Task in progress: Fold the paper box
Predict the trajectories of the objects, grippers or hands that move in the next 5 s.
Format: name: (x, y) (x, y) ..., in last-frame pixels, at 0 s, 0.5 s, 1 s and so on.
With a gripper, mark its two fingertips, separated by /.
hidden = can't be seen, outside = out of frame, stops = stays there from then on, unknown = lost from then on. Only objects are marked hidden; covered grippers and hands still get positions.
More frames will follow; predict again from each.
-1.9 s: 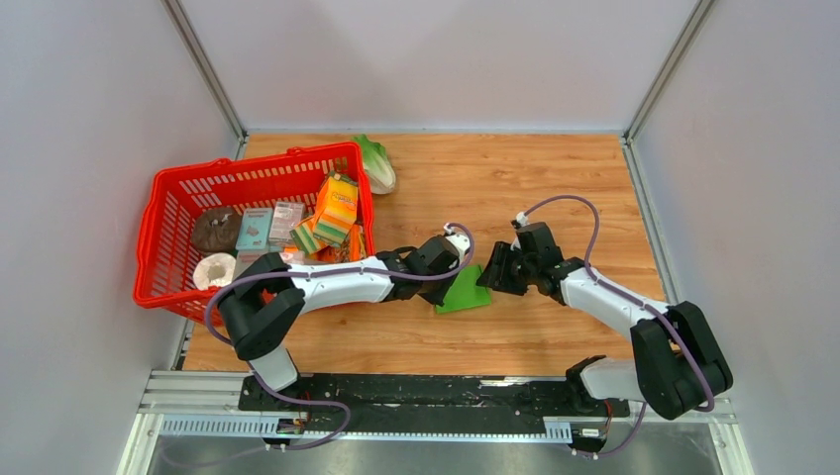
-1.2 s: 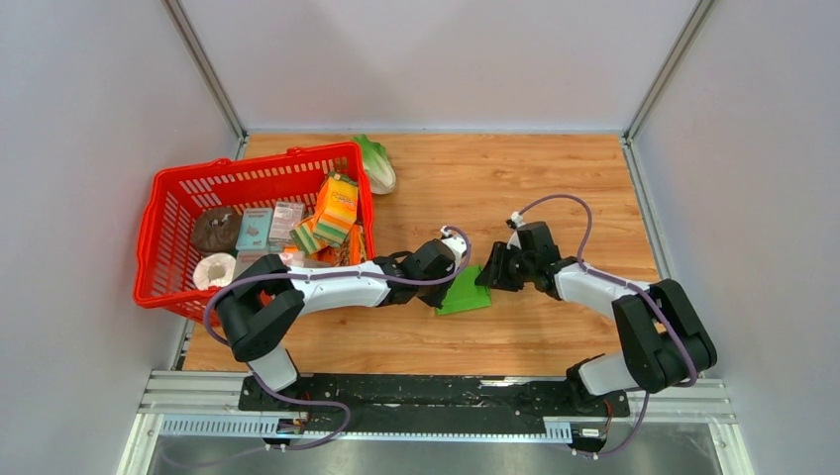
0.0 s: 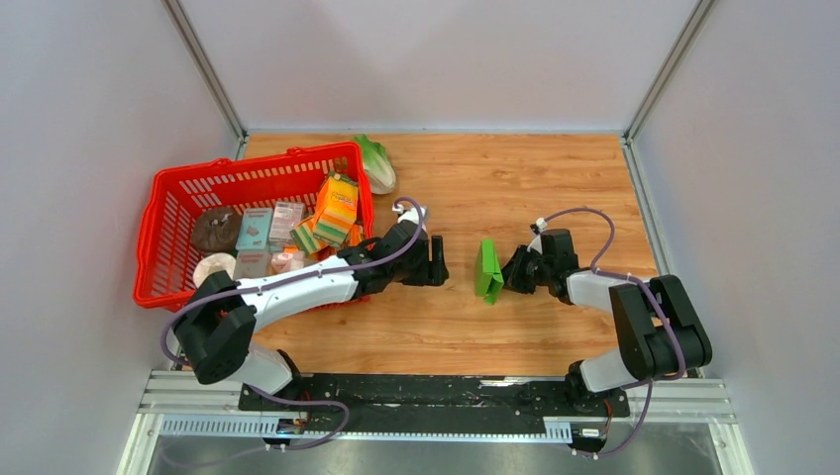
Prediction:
green paper box: (488, 272) (485, 272) (485, 272) (486, 272) (486, 273) (486, 274) (478, 280) (465, 290) (457, 300) (456, 305) (452, 308)
robot's left gripper: (423, 273)/(447, 274) (444, 258)/(469, 259) (457, 263)/(483, 264) (460, 264)/(487, 264) (473, 261)/(500, 262) (474, 268)/(502, 269) (476, 273)/(482, 273) (449, 281)/(455, 282) (442, 291)/(445, 294) (437, 292)/(439, 296) (431, 281)/(438, 293)
robot's right gripper: (492, 280)/(492, 280) (492, 280)/(492, 280) (492, 280)/(492, 280) (491, 280)/(492, 280) (491, 280)/(492, 280) (491, 280)/(492, 280) (490, 282)/(492, 283) (478, 276)/(497, 278) (472, 286)/(483, 277) (455, 293)/(455, 283) (454, 293)/(454, 289)

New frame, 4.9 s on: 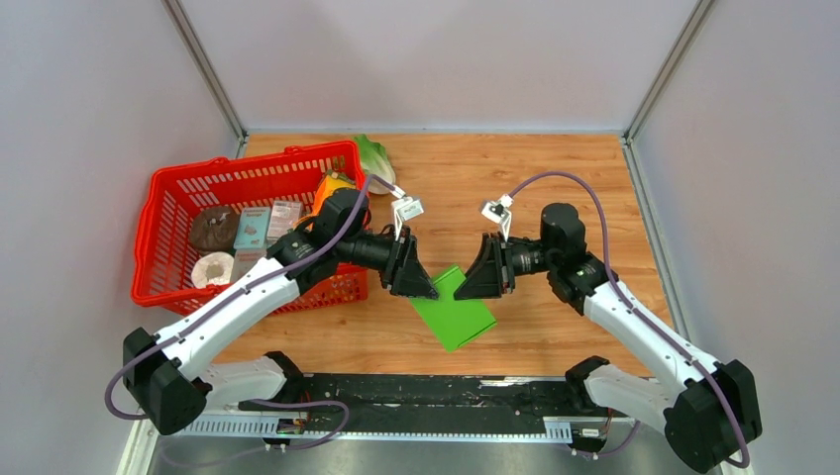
green paper box: (453, 308) (448, 306) (437, 281) (432, 268) (430, 266) (427, 266) (444, 264) hidden (469, 316) stops
robot's left gripper: (433, 285)/(438, 294) (436, 277)/(443, 288) (429, 267)/(433, 267) (413, 251)/(420, 246) (411, 255)/(417, 250) (411, 258)/(417, 252) (401, 253)/(418, 238) (385, 226)/(397, 224) (412, 282)/(421, 289) (428, 290)/(438, 301) (443, 279)/(449, 285)
robot's right gripper: (455, 293)/(454, 289) (449, 290)/(448, 287) (448, 260)/(473, 252) (417, 307)/(448, 268) (411, 283)/(430, 263) (421, 271)/(427, 265) (434, 270)/(440, 264) (474, 266)/(482, 261) (460, 312)/(467, 307) stops

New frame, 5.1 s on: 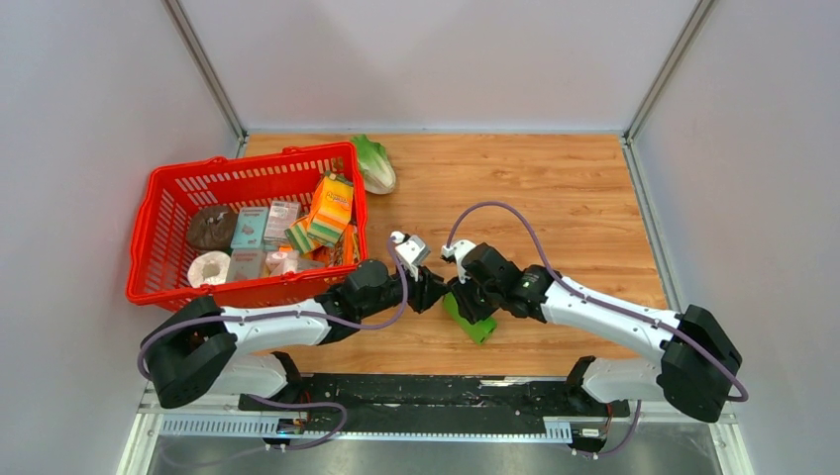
green paper box: (469, 315) (466, 314) (464, 311) (465, 307) (464, 308) (458, 305) stops
robot's left gripper: (444, 281)/(451, 287) (448, 282)/(452, 286) (448, 281)/(448, 281) (447, 281)/(447, 281) (448, 283)/(450, 285) (433, 269)/(435, 271) (439, 277)/(442, 279) (436, 269)/(439, 272) stops

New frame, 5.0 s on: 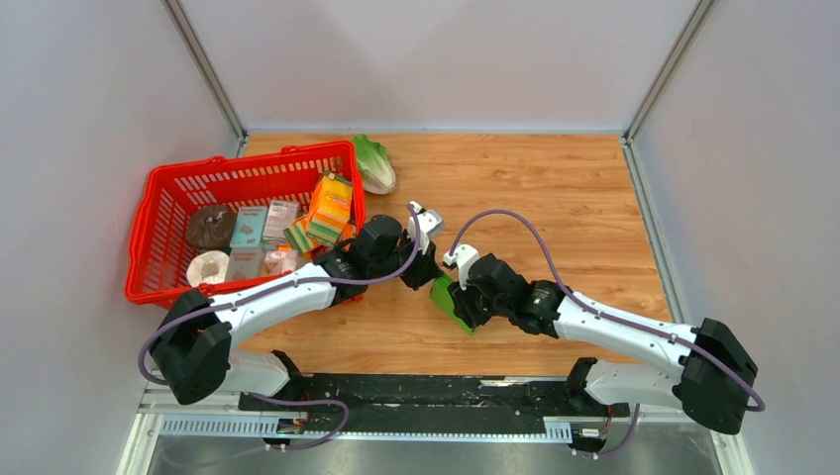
robot's right gripper: (456, 312)/(464, 305) (457, 313)/(465, 306) (457, 309)/(466, 303) (457, 309)/(471, 300) (461, 311)/(491, 303) (487, 314)/(499, 312) (478, 309)/(486, 308) (483, 309)/(483, 309) (484, 306)/(485, 306) (481, 314)/(490, 314) (484, 315)/(485, 315)

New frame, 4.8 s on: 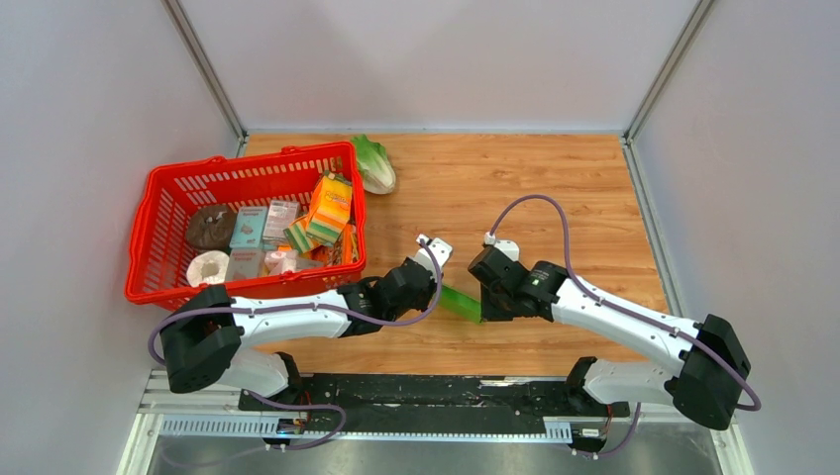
robot's right gripper: (485, 314)/(486, 314) (480, 314)/(483, 314) (480, 314)/(482, 315) (479, 314)/(483, 315) (478, 313)/(493, 315) (486, 309)/(490, 309) (485, 310)/(497, 311) (468, 303)/(493, 328) (468, 284)/(477, 319) stops

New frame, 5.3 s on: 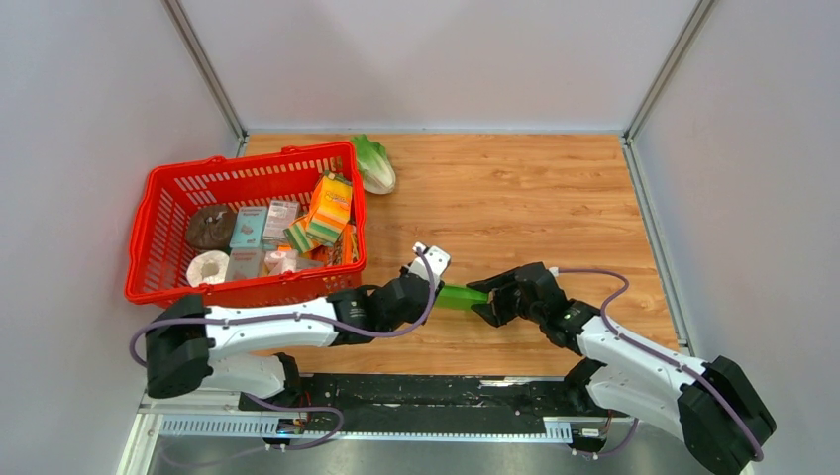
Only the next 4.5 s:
robot's left gripper: (426, 289)/(435, 295) (449, 276)/(449, 276) (452, 290)/(452, 290) (450, 296)/(450, 296) (449, 280)/(449, 280) (454, 286)/(454, 286) (456, 285)/(456, 285) (456, 285)/(456, 285) (455, 286)/(455, 286) (449, 290)/(451, 292)
robot's right gripper: (469, 285)/(473, 304) (469, 286)/(471, 299) (468, 285)/(470, 299) (467, 284)/(470, 298) (466, 284)/(470, 298) (466, 283)/(470, 298) (479, 271)/(497, 292) (478, 286)/(489, 292) (480, 285)/(485, 288) (479, 284)/(482, 286)

